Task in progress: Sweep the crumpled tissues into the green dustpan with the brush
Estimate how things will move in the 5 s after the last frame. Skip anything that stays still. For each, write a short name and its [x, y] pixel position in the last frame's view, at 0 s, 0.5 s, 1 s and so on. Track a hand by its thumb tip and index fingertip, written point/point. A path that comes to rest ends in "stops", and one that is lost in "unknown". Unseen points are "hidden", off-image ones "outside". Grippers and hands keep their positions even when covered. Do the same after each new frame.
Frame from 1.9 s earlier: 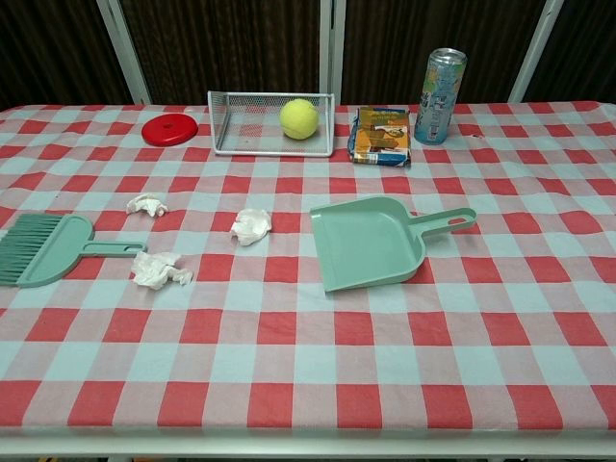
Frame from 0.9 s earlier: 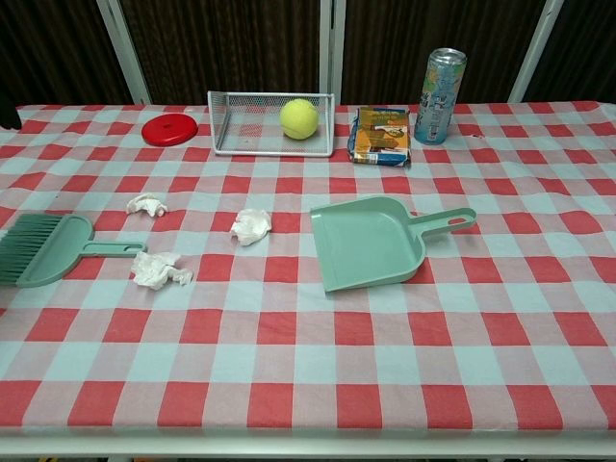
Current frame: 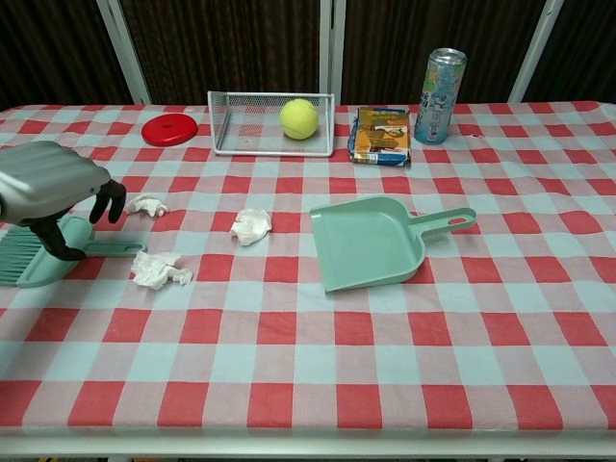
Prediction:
green hand brush: [54, 250] [54, 250] [54, 250] [56, 248] [49, 213] [41, 198] [37, 206] [37, 211] [37, 213] [38, 216] [40, 219]
left robot hand: [85, 256]/[113, 222] [93, 265]/[117, 237] [100, 263]/[121, 240] [107, 252]/[121, 233] [92, 208]/[98, 187] [77, 190]/[79, 168] [72, 199]/[74, 177] [73, 205]/[76, 182] [74, 207]/[77, 184] [75, 210]/[79, 187] [77, 212]/[80, 189]
right robot hand: outside outside outside outside [613, 176]/[580, 116] [538, 196]/[503, 141] [457, 224]/[425, 182] [442, 233]/[421, 205] [436, 232]/[421, 212] stops

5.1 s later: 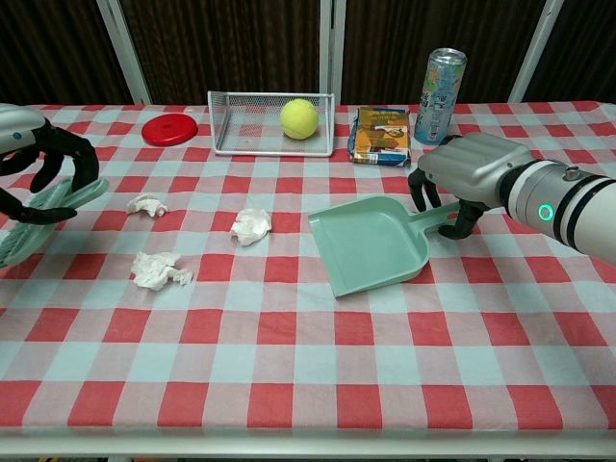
green hand brush: [40, 219] [39, 219] [37, 215] [64, 203] [147, 205] [218, 212] [266, 219] [203, 195] [183, 234] [261, 220] [286, 206]
green dustpan: [377, 242] [377, 242] [375, 232] [379, 223] [357, 230] [337, 229] [313, 237] [315, 239] [314, 243] [295, 250] [290, 249]
crumpled white tissue: [146, 205] [146, 205] [146, 205] [146, 205] [161, 206] [231, 216] [272, 238] [272, 239] [270, 243] [269, 236] [288, 233]
crumpled white tissue: [251, 226] [251, 226] [251, 226] [251, 226] [251, 226] [251, 226] [275, 255] [276, 259] [274, 264] [303, 266] [308, 262]
crumpled white tissue: [159, 270] [159, 270] [159, 270] [159, 270] [159, 270] [167, 275] [187, 276] [187, 276] [188, 276] [267, 266] [277, 260]
left robot hand: [77, 213]/[80, 190] [76, 213]/[79, 191] [70, 207]/[74, 185] [97, 190]/[98, 171] [181, 192]/[184, 174] [246, 198]/[250, 180] [297, 200]/[299, 182] [231, 171]/[233, 154] [211, 207]/[207, 189] [291, 190]/[285, 176] [316, 177]/[311, 163]
right robot hand: [438, 230]/[422, 211] [435, 231]/[418, 212] [435, 222]/[422, 204] [443, 217]/[428, 197] [419, 222]/[405, 203] [396, 221]/[384, 203] [372, 228]/[360, 210] [372, 227]/[360, 210] [372, 228]/[358, 211] [354, 236]/[343, 218] [349, 239]/[338, 220]

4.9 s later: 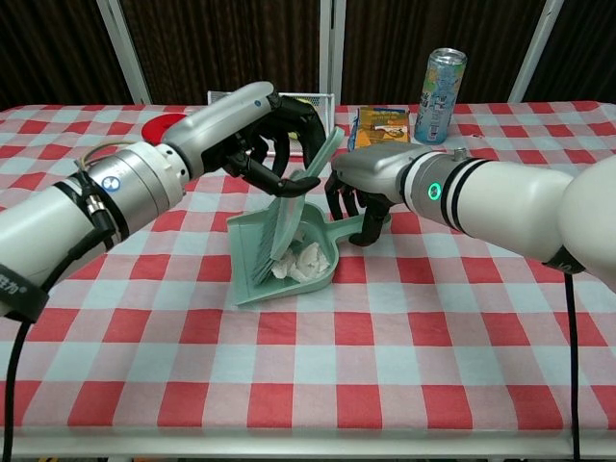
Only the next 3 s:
green hand brush: [289, 209] [272, 193] [242, 177] [173, 186] [129, 200] [129, 208] [130, 209]
crumpled white tissue: [279, 262] [269, 254] [261, 251] stops
left robot hand: [320, 180]/[314, 167] [303, 163]/[297, 149] [272, 150]/[269, 134] [215, 169]/[217, 150] [172, 183]/[189, 154] [88, 136]/[107, 83] outside
right robot hand: [349, 239]/[338, 220] [347, 239]/[338, 219] [354, 243]/[332, 210] [431, 205]/[398, 138] [513, 183]/[476, 90] outside outside

